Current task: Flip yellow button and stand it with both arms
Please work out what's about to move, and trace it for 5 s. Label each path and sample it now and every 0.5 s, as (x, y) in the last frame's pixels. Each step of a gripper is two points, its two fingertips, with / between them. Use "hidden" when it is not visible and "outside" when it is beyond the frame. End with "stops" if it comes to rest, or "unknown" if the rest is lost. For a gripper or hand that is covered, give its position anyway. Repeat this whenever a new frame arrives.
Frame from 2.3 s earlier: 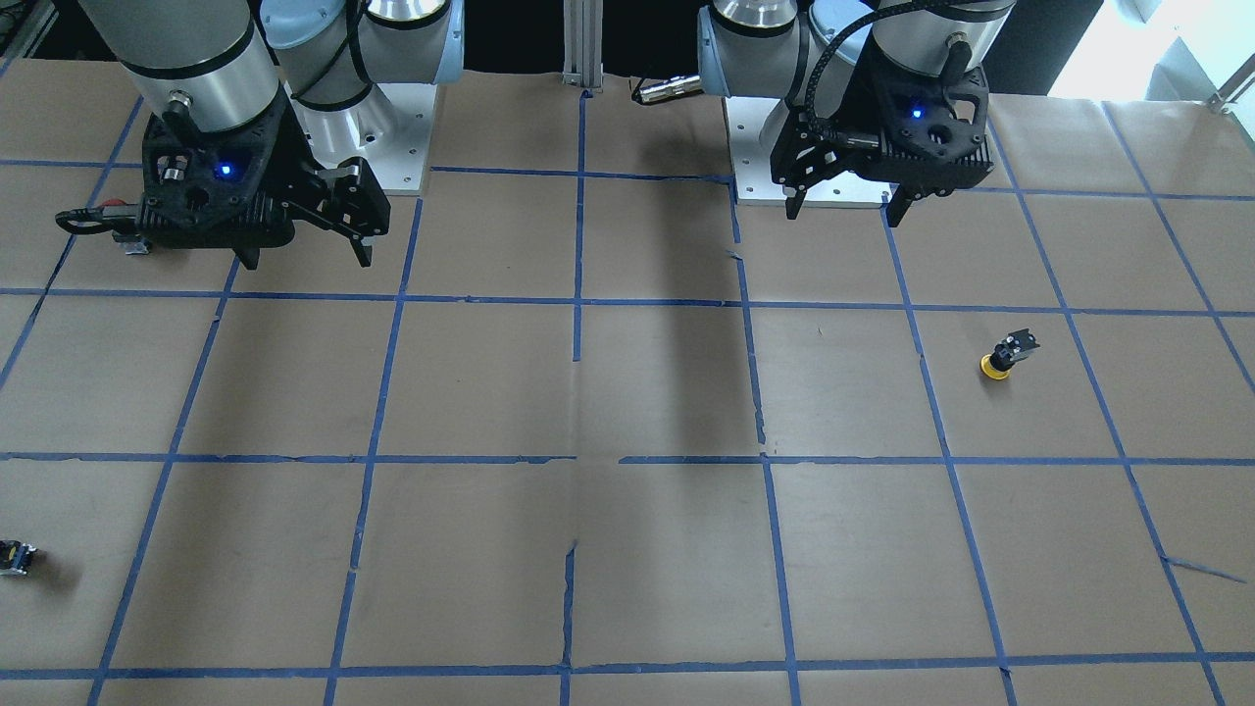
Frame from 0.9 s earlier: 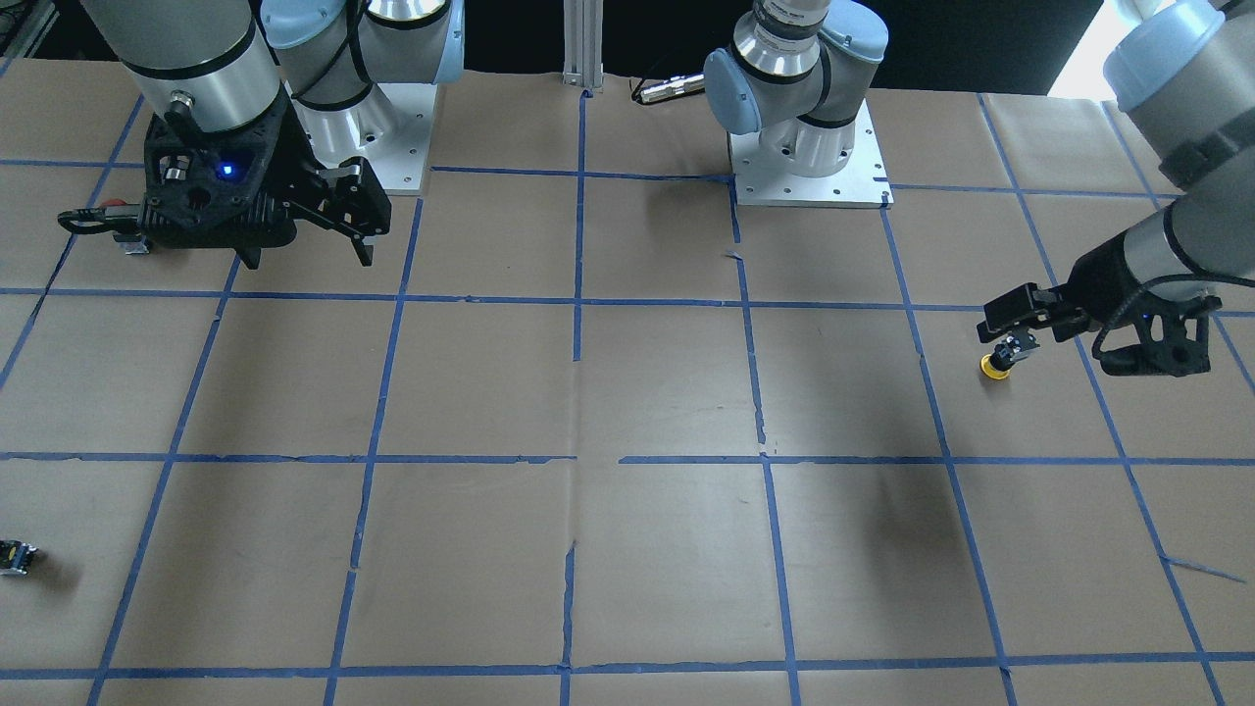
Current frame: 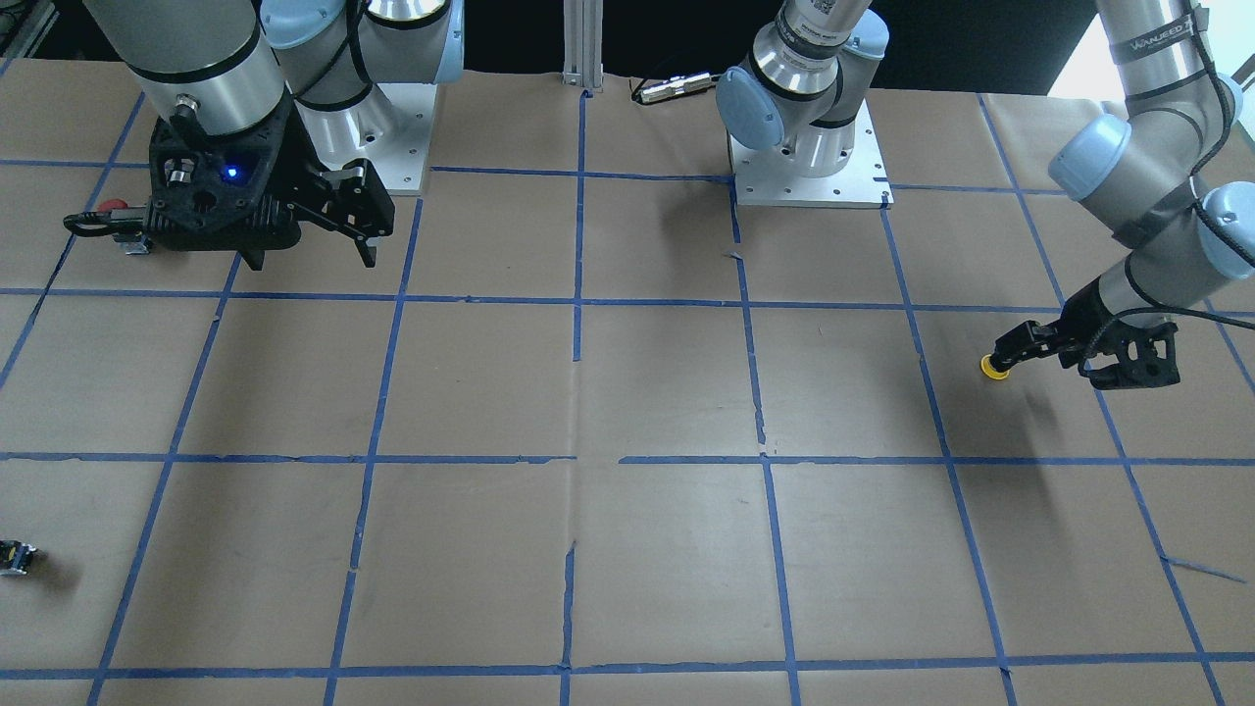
yellow push button: (1008, 355) (1007, 354) (987, 343) (914, 307) (841, 270) (739, 230) (632, 185) (570, 142) (523, 103) (514, 89) (509, 79)
robot's left gripper: (1059, 362)/(999, 365) (1049, 355)/(1000, 359) (1030, 355)/(1004, 357) (1029, 335)/(1004, 335) (920, 278)/(899, 270) (750, 247)/(734, 228) (635, 201)/(623, 173) (577, 161)/(569, 127) (540, 132)/(535, 95) (527, 119)/(522, 81) (523, 109)/(520, 69)
robot's right gripper: (367, 259)/(265, 263) (367, 257)/(265, 260) (367, 257)/(265, 261) (367, 257)/(264, 260) (367, 257)/(265, 261) (366, 260)/(264, 264) (352, 247)/(263, 247) (350, 202)/(306, 198) (390, 146)/(384, 140) (482, 96)/(472, 89) (485, 92)/(469, 84)

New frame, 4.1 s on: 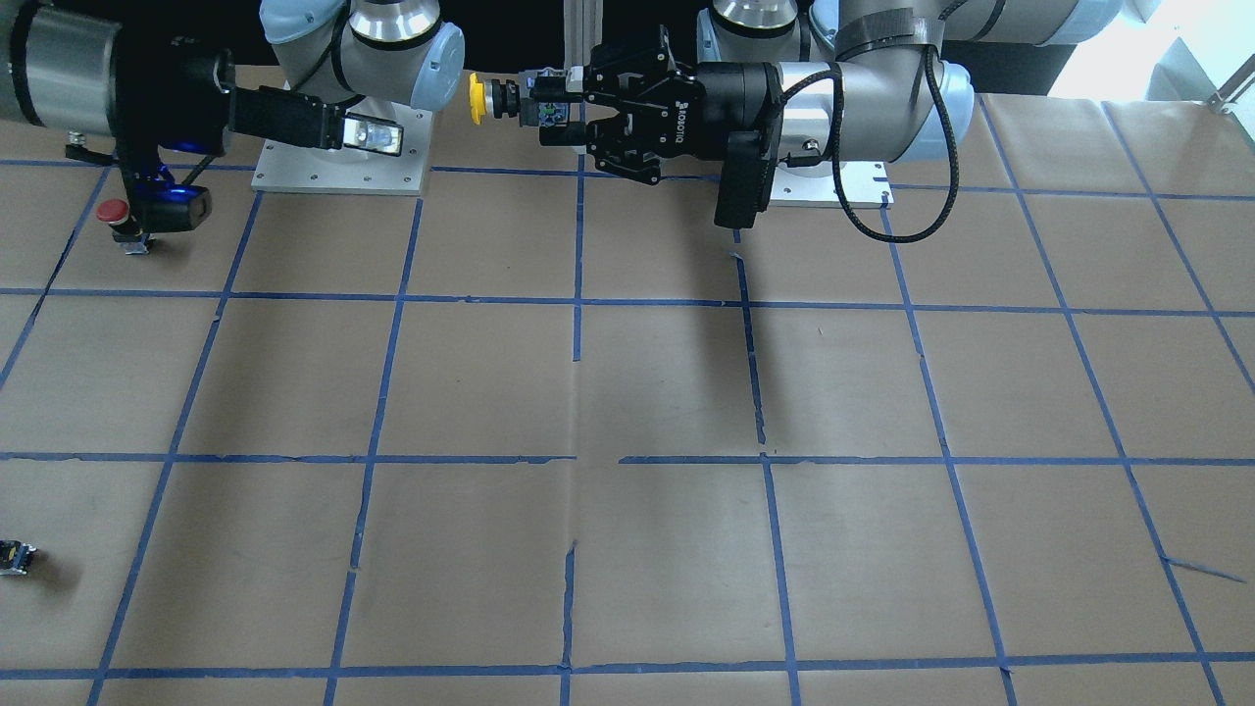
yellow push button: (518, 98) (513, 88) (508, 78) (504, 68) (504, 65) (504, 61) (504, 57) (503, 54) (492, 62) (432, 113) (373, 163)
robot's left gripper: (537, 129)/(532, 92) (526, 118)/(522, 80) (523, 107)/(520, 67) (522, 104)/(520, 63) (522, 100)/(519, 58) (521, 99)/(519, 57) (521, 95)/(519, 52) (521, 93)/(519, 50) (528, 105)/(523, 30) (547, 117)/(538, 18) (606, 183)/(570, 103)
robot's right gripper: (406, 139)/(399, 132) (484, 94)/(474, 88) (484, 92)/(468, 84) (483, 92)/(465, 83) (480, 98)/(464, 93) (479, 84)/(465, 83) (484, 67)/(471, 70) (494, 46)/(487, 50) (494, 43)/(487, 48) (463, 74)/(454, 82) (387, 148)/(365, 157)

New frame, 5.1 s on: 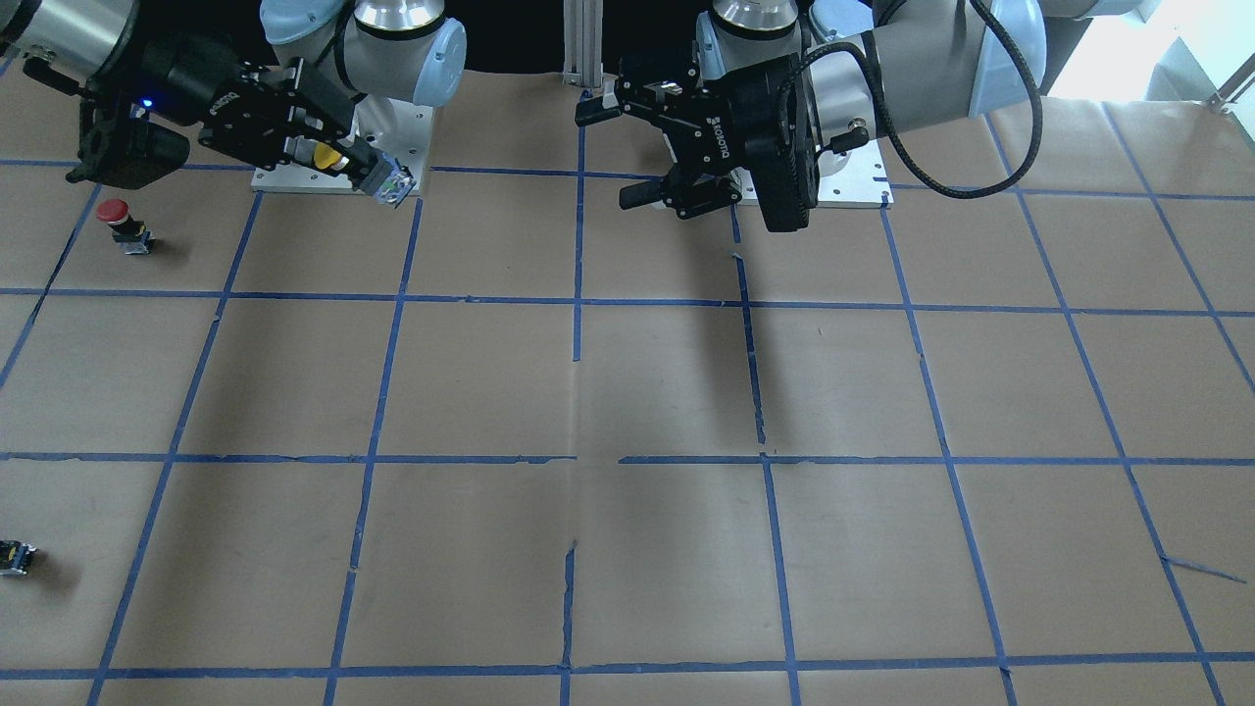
yellow push button: (365, 171) (297, 229) (229, 287) (169, 311) (111, 319) (93, 334) (78, 350) stops
robot's left gripper: (615, 195)/(576, 120) (708, 264)/(645, 222) (836, 264)/(753, 249) (902, 236)/(809, 231) (916, 235)/(821, 231) (920, 232)/(823, 228) (917, 231)/(822, 228) stops
robot's right gripper: (373, 157)/(349, 167) (305, 232)/(275, 248) (244, 288)/(216, 308) (173, 312)/(150, 336) (118, 310)/(107, 335) (66, 330)/(71, 351) (70, 339)/(82, 356) (70, 340)/(85, 362) (25, 331)/(41, 379) outside (35, 299)/(12, 382)

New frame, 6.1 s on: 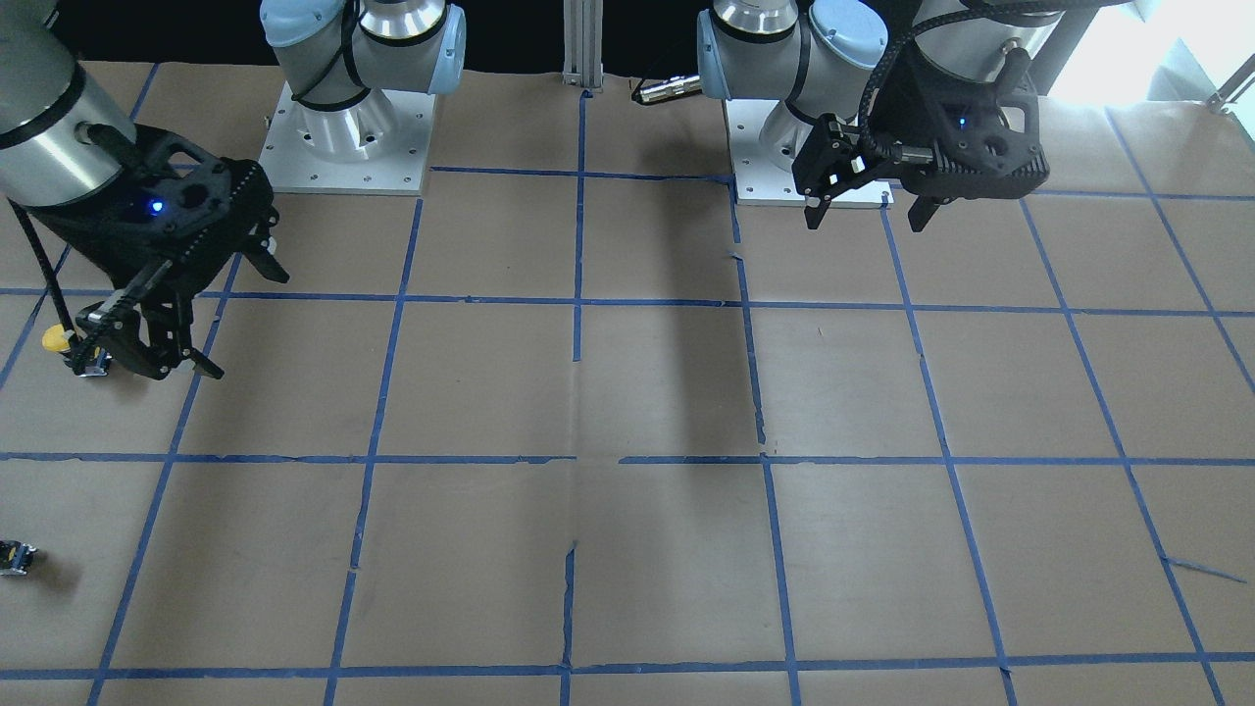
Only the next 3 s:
robot's right gripper: (280, 282)/(218, 369) (370, 261)/(279, 324) (357, 237)/(246, 258) (342, 225)/(231, 231) (348, 222)/(239, 228) stops

